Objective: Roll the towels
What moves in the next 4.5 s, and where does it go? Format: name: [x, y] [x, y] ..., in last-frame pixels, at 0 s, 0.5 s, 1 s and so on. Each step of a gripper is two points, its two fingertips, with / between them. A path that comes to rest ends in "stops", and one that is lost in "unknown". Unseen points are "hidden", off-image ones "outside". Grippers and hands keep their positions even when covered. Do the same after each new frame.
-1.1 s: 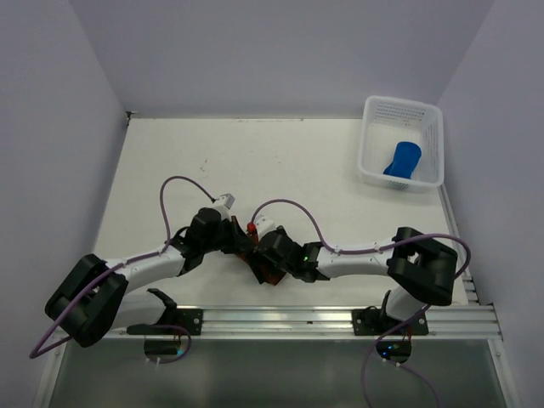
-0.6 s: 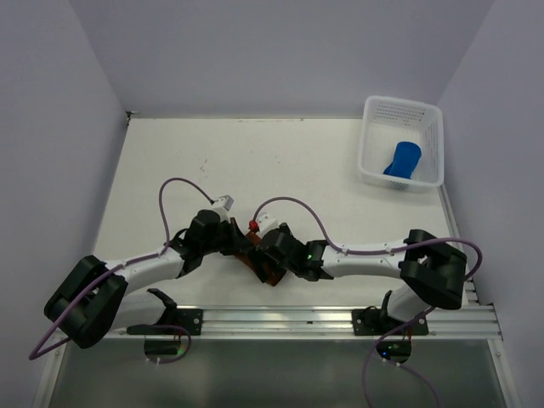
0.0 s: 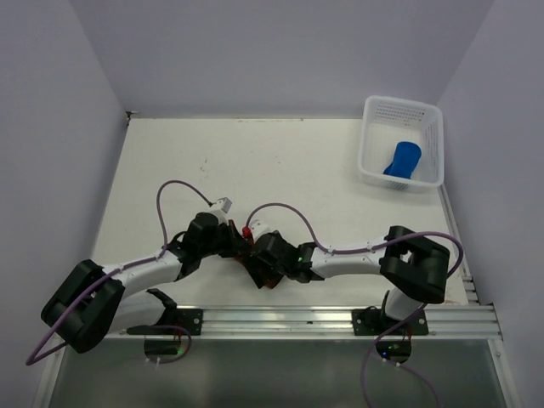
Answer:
brown rolled towel: [259, 262] [254, 259] [271, 237] [331, 158] [377, 124] [383, 137] [376, 153] stops
robot's left gripper: [251, 246]/[251, 246] [250, 240]/[250, 240] [224, 192]/[224, 192] [222, 191]/[222, 191] [223, 194]/[223, 194] [223, 194]/[223, 194] [224, 196]/[226, 197] [220, 195]/[231, 197] [216, 189]/[230, 192] [174, 170]/[197, 169]
robot's right gripper: [253, 276]/[272, 260] [260, 268]/[264, 265] [276, 250]/[281, 247] [322, 157]/[328, 157] [380, 131]/[386, 132] [382, 144]/[387, 146] [369, 162]/[380, 165] [365, 160]/[381, 166] [375, 128]/[398, 137] [333, 157]/[362, 159]

